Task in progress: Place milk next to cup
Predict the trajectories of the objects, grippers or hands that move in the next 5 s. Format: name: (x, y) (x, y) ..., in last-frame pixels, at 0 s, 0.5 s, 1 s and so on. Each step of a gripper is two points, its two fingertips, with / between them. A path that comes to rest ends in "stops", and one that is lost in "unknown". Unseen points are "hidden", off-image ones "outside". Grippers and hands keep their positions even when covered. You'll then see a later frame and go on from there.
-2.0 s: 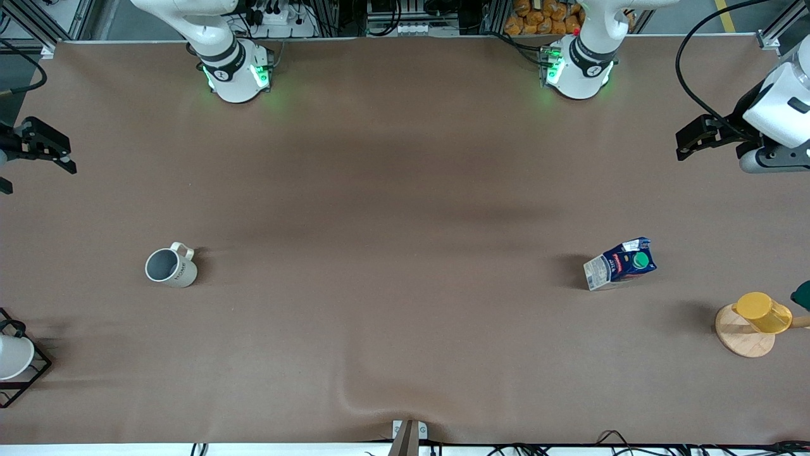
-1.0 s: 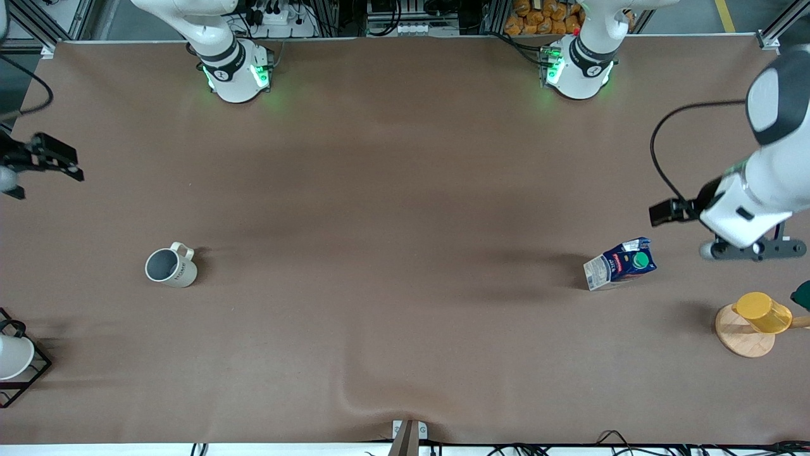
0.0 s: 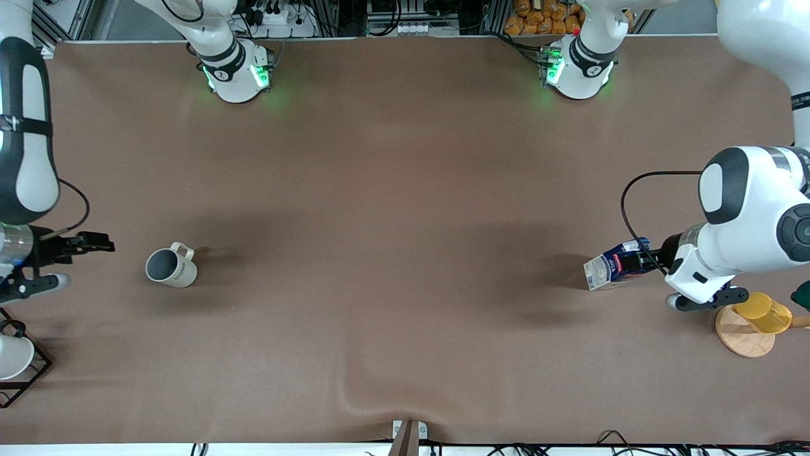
white mug with grey interior: (171, 265) (171, 265) (172, 266) (175, 267) (179, 264) (191, 261) (235, 259) (313, 255) (381, 251) (424, 249) (425, 250)
blue and white milk carton: (619, 263) (619, 263) (619, 263) (618, 265) (618, 268) (620, 267) (614, 257) (606, 243) (595, 235) (587, 233) (572, 227)
robot's left gripper: (626, 265)/(665, 258) (619, 265)/(657, 258) (615, 262)/(652, 255) (621, 261)/(640, 257) (623, 263)/(638, 260) (627, 259)/(643, 257) (625, 250)/(642, 248) (611, 232)/(628, 231) (600, 224)/(618, 224) (594, 221)/(612, 221) (580, 217)/(598, 218)
robot's right gripper: (72, 259)/(111, 247) (106, 273)/(140, 263) (130, 274)/(160, 267) (150, 271)/(157, 269) (157, 267)/(158, 267) (165, 263)/(167, 263) (210, 258)/(211, 259) (292, 246)/(293, 246) (373, 242)/(374, 243) (413, 234)/(414, 235) (406, 237)/(414, 241)

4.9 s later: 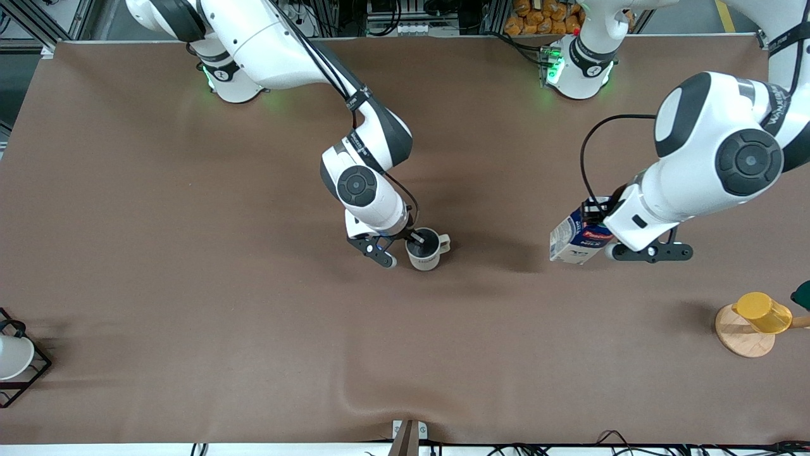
blue and white milk carton: (582, 232) (545, 214) (487, 187) hidden hidden hidden hidden hidden (425, 217) stops
robot's left gripper: (587, 220)/(605, 220) (550, 202)/(567, 202) (487, 172)/(504, 171) (439, 166)/(455, 164) (423, 183)/(439, 182) (421, 201)/(436, 200) (419, 208)/(435, 207) (411, 210)/(442, 208) (414, 193)/(455, 191) (546, 182)/(596, 173) (672, 207)/(724, 203)
robot's right gripper: (410, 237)/(412, 238) (386, 232)/(410, 246) (316, 240)/(349, 257) (216, 266)/(252, 271) (122, 259)/(161, 260) (75, 225)/(121, 225) (74, 214)/(120, 213) (76, 199)/(122, 197) (50, 176)/(99, 175) (58, 176)/(106, 177) (62, 176)/(110, 177)

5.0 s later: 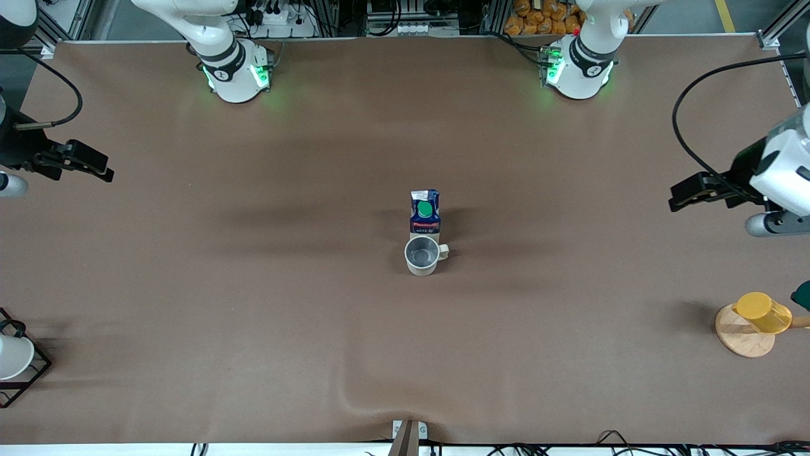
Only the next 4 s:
robot's left gripper: (672, 207)/(724, 203) (673, 203)/(724, 200) (680, 203)/(731, 201) (688, 203)/(740, 201) (685, 177)/(739, 174) (684, 180)/(738, 176) (688, 178)/(742, 174) (686, 174)/(741, 171) (682, 159)/(737, 157)

